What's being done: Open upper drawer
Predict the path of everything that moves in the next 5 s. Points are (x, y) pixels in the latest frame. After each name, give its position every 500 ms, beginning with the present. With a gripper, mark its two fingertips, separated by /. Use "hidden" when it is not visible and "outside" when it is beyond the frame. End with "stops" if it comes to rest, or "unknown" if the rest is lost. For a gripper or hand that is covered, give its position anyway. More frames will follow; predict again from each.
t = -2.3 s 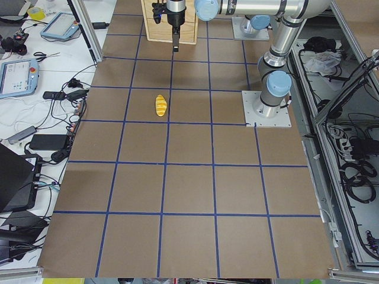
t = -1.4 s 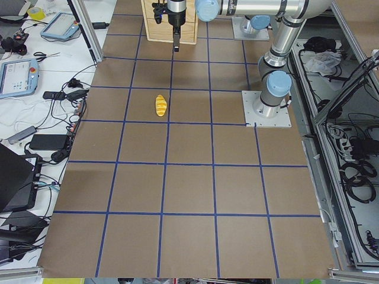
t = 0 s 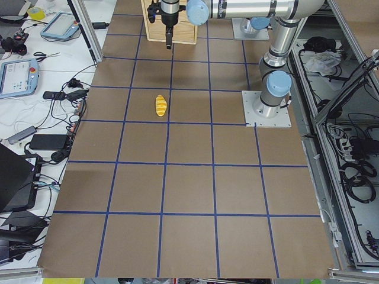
robot's left gripper: (171, 50)/(171, 37) (170, 37)/(170, 24) (170, 27)/(170, 13) (171, 21)/(171, 7) (171, 21)/(171, 7) (172, 20)/(171, 6) (172, 20)/(171, 6) (172, 21)/(171, 8) (172, 22)/(171, 9) stops

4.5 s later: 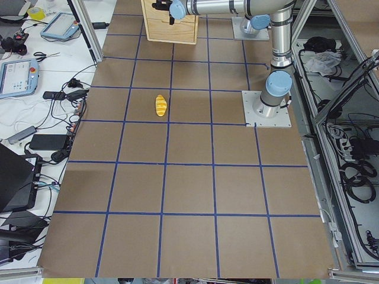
wooden drawer with black handle: (169, 9) (169, 9) (169, 10) (169, 11) (168, 12) (168, 13) (168, 15) (167, 18) (167, 20) (167, 21) (166, 23)
robot's left gripper: (172, 24)/(171, 10) (171, 25)/(170, 11) (170, 25)/(169, 12) (169, 26)/(168, 13) (167, 26)/(167, 13) (164, 28)/(164, 15) (162, 31)/(162, 18) (160, 34)/(160, 22) (158, 38)/(159, 25) (156, 40)/(157, 27) (154, 42)/(155, 29)

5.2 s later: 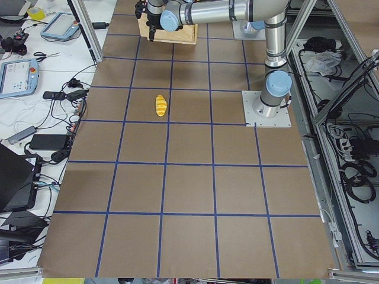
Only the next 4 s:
robot's left gripper: (154, 43)/(155, 30) (153, 45)/(154, 33) (153, 46)/(154, 34) (154, 41)/(155, 28) (153, 39)/(153, 26) (153, 51)/(155, 38) (165, 58)/(167, 45) (167, 56)/(169, 44) (168, 55)/(170, 43)

